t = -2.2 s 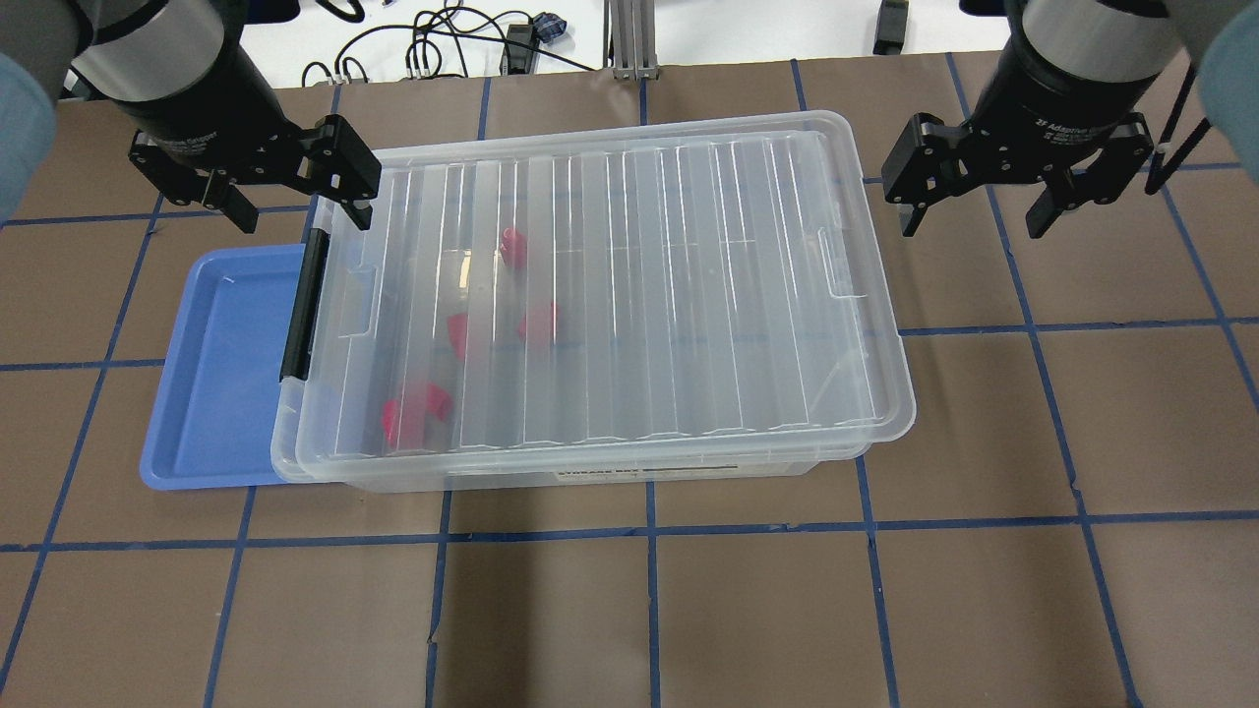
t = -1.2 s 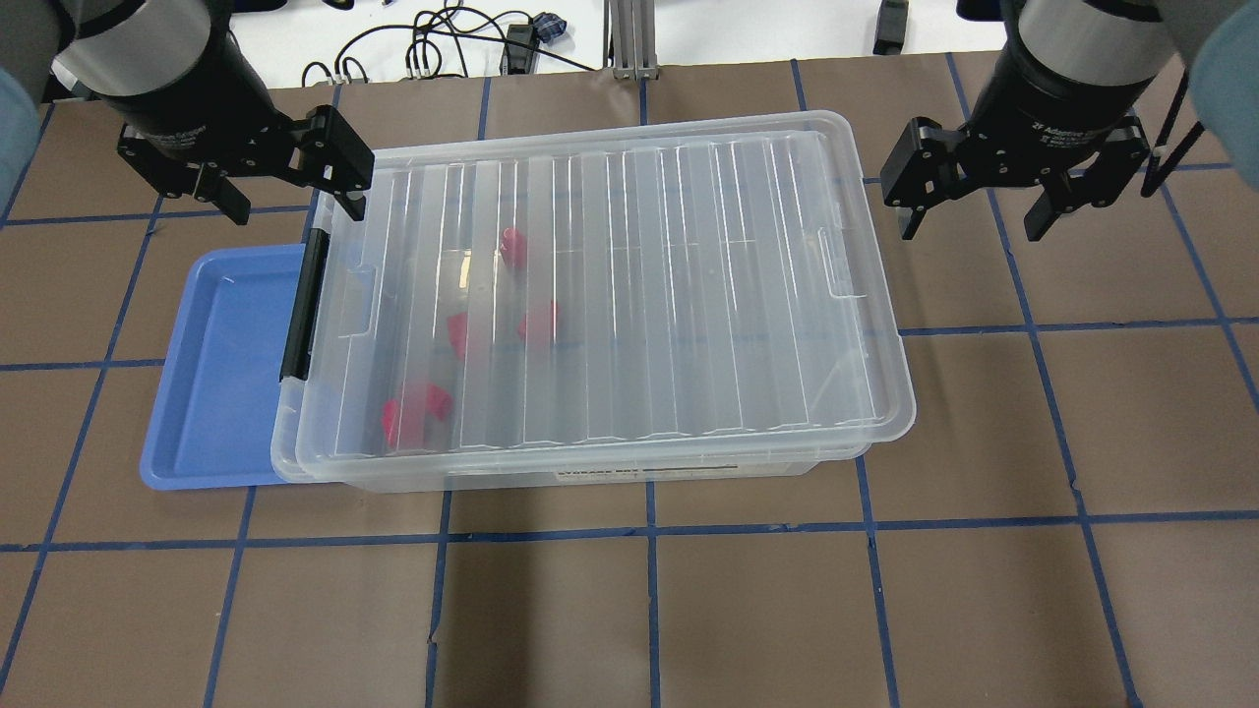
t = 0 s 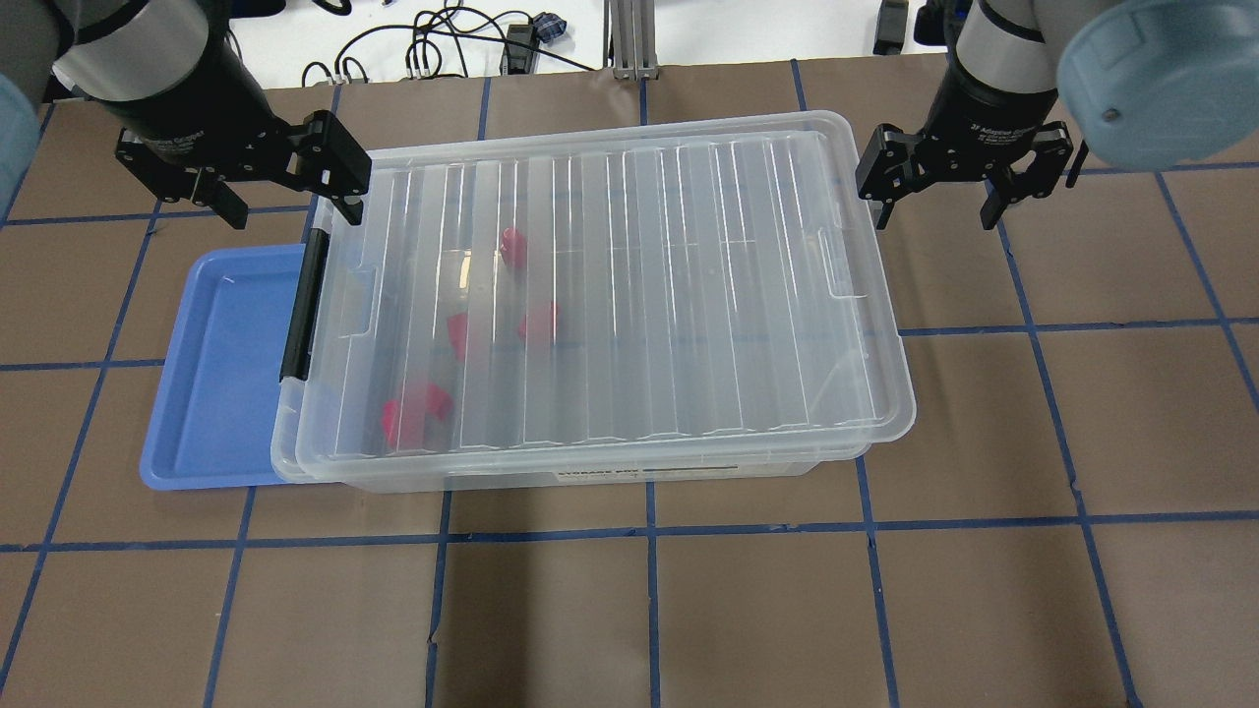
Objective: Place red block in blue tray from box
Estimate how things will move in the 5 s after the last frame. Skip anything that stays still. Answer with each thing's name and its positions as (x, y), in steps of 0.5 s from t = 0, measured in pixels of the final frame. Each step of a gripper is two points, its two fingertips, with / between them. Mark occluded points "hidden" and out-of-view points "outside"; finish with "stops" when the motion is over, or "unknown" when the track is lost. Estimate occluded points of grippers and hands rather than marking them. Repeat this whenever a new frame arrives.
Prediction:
clear plastic box lid: (602, 287) (602, 287) (602, 287) (612, 287) (633, 287) (671, 285) (719, 283) (751, 282) (782, 282) (801, 281) (809, 281)
robot's left gripper: (249, 219)/(355, 215) (240, 228)/(347, 225) (253, 235)/(357, 232) (257, 234)/(361, 231) (256, 236)/(360, 233) (255, 237)/(360, 234) (247, 219)/(352, 217) (258, 227)/(360, 223) (329, 241)/(420, 231) (363, 271)/(447, 262) (379, 275)/(458, 265)
robot's right gripper: (883, 220)/(980, 221) (863, 217)/(952, 218) (852, 234)/(936, 235) (853, 240)/(936, 241) (884, 231)/(968, 235) (925, 219)/(1009, 222) (974, 216)/(1058, 216) (1020, 216)/(1104, 213) (1050, 218)/(1133, 210) (1061, 217)/(1144, 206) (1068, 219)/(1152, 206)

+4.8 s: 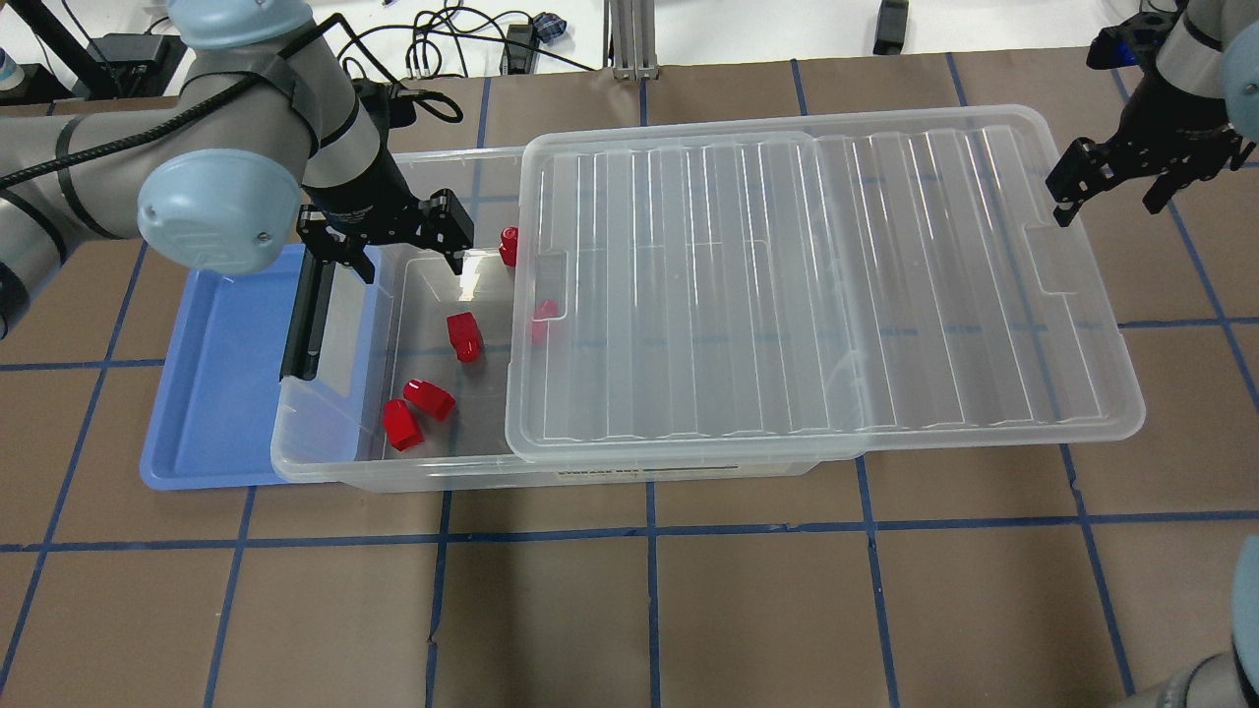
red block: (464, 336) (464, 336) (464, 336) (464, 336) (464, 336) (460, 334) (447, 315) (410, 281) (336, 241) (220, 242) (211, 284)
robot's left gripper: (375, 276)/(456, 267) (389, 283)/(466, 271) (412, 310)/(484, 298) (422, 331)/(490, 320) (429, 330)/(493, 319) (446, 336)/(483, 330) (444, 319)/(469, 315) (427, 278)/(454, 273) (351, 237)/(382, 232) (221, 242)/(251, 238) (198, 277)/(224, 275)
robot's right gripper: (1064, 219)/(1148, 207) (1072, 218)/(1157, 205) (1079, 209)/(1167, 196) (1112, 194)/(1211, 179) (1124, 197)/(1228, 180) (1120, 207)/(1223, 192) (1119, 209)/(1222, 194) (1117, 212)/(1220, 196) (1118, 212)/(1221, 196) (1118, 205)/(1221, 190) (1115, 210)/(1211, 197)

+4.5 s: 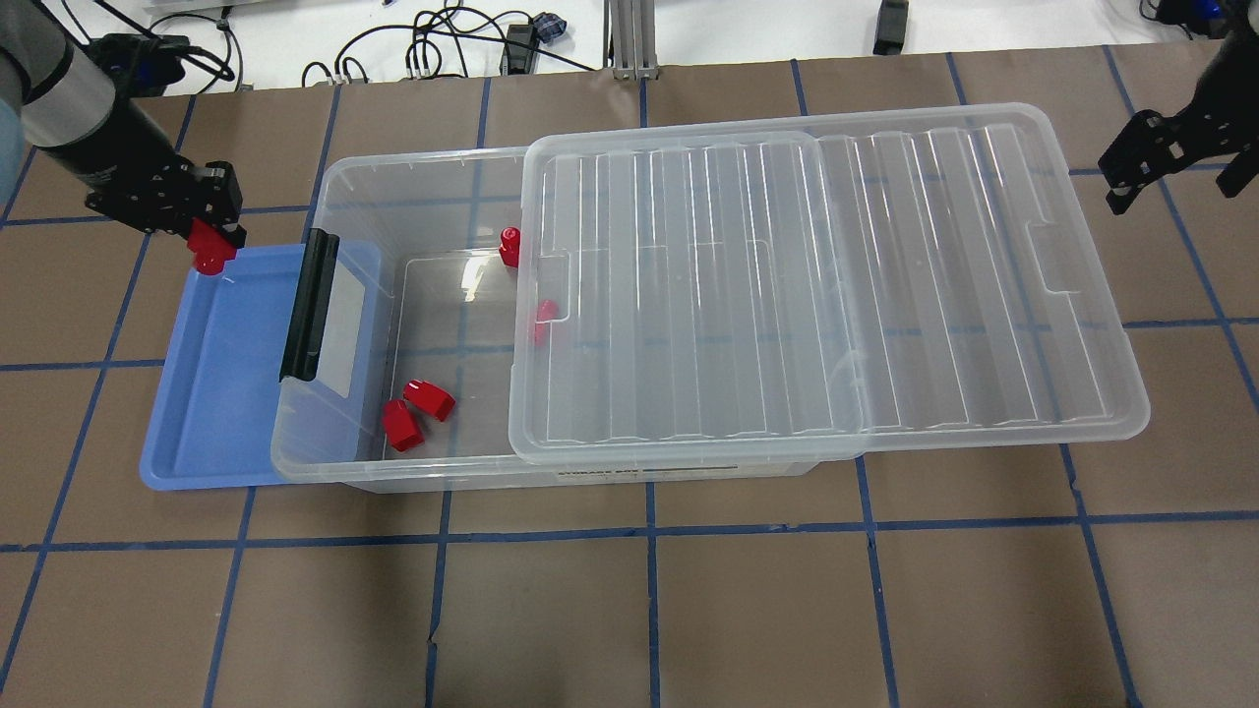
clear plastic box lid: (811, 279) (811, 279) (811, 279) (811, 279) (811, 279) (792, 280) (759, 281) (704, 283) (647, 285) (612, 288) (599, 289)
red block: (208, 244) (211, 288) (214, 331) (234, 357) (257, 361) stops
robot's left gripper: (214, 244)/(244, 240) (199, 281)/(225, 279) (211, 328)/(235, 326) (231, 353)/(254, 351) (188, 318)/(255, 317) (184, 240)/(272, 240) (265, 220)/(364, 222) (285, 225)/(384, 226) stops
robot's right gripper: (1117, 205)/(1219, 190) (1116, 211)/(1211, 199) (1125, 220)/(1218, 210) (1111, 237)/(1201, 230) (1098, 251)/(1186, 244) (1088, 252)/(1175, 246) (1047, 244)/(1134, 243) (988, 238)/(1075, 241) (928, 238)/(1015, 244) (885, 242)/(971, 249) (879, 243)/(966, 250)

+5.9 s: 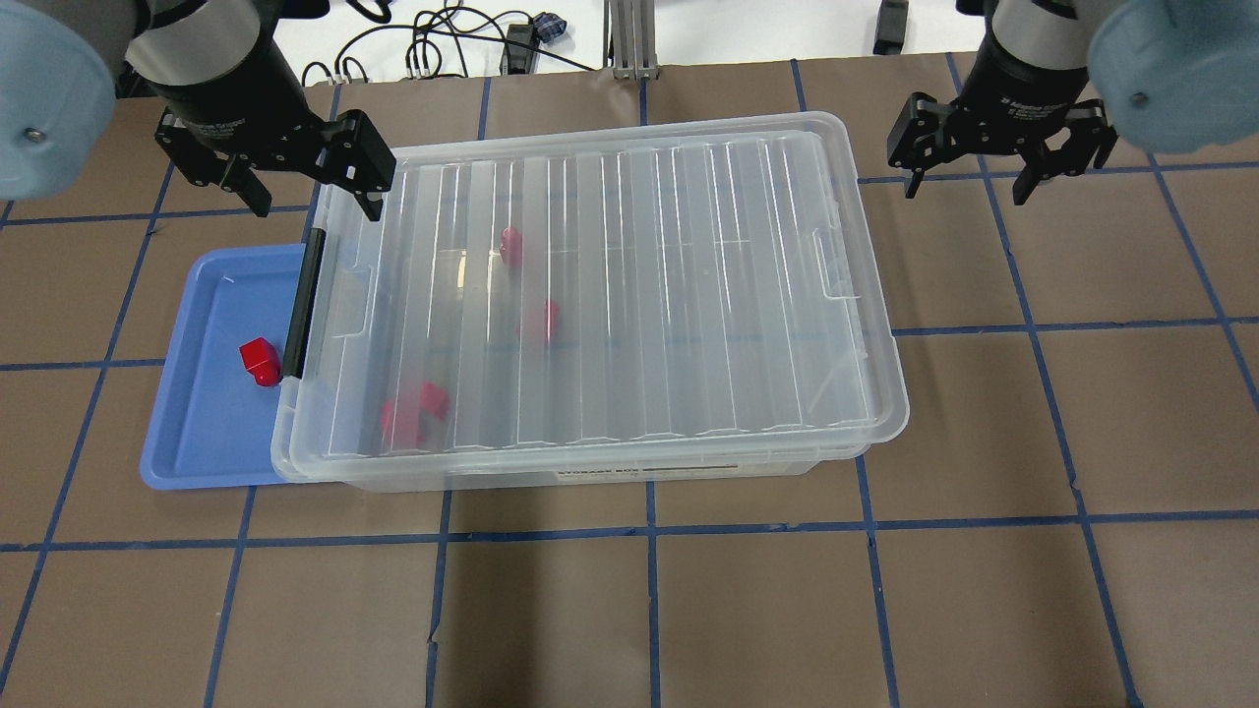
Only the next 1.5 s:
robot's left gripper: (272, 209)/(374, 212) (266, 220)/(371, 224) (255, 219)/(359, 216) (249, 221)/(353, 213)
robot's right gripper: (912, 192)/(1012, 198) (930, 218)/(1045, 227) (908, 235)/(1021, 245) (909, 241)/(1022, 251)

